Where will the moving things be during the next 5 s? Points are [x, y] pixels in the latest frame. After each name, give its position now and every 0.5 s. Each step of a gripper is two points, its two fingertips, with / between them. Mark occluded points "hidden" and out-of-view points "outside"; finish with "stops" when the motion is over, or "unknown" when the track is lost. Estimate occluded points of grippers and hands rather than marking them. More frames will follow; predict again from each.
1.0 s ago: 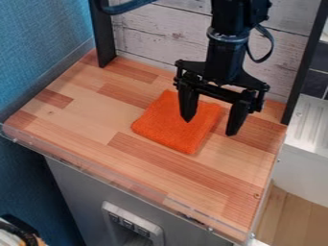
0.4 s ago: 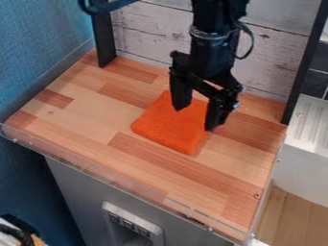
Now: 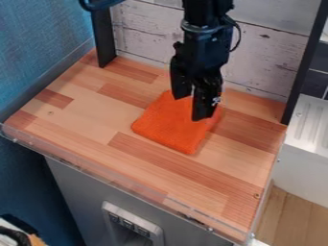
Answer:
orange folded cloth: [177, 121] [177, 121] [177, 121] [177, 121] [177, 121] [177, 121] [174, 121] [166, 122] [149, 131] stops
black robot gripper: [180, 98]/[199, 120] [180, 95]/[191, 111] [180, 93]/[183, 102] [178, 100]/[177, 106] [175, 114]/[174, 120] [171, 125]/[171, 131] [168, 128]/[169, 133] [161, 131]/[166, 134] [145, 134]/[156, 137] [144, 98]/[177, 107] [149, 82]/[184, 92]

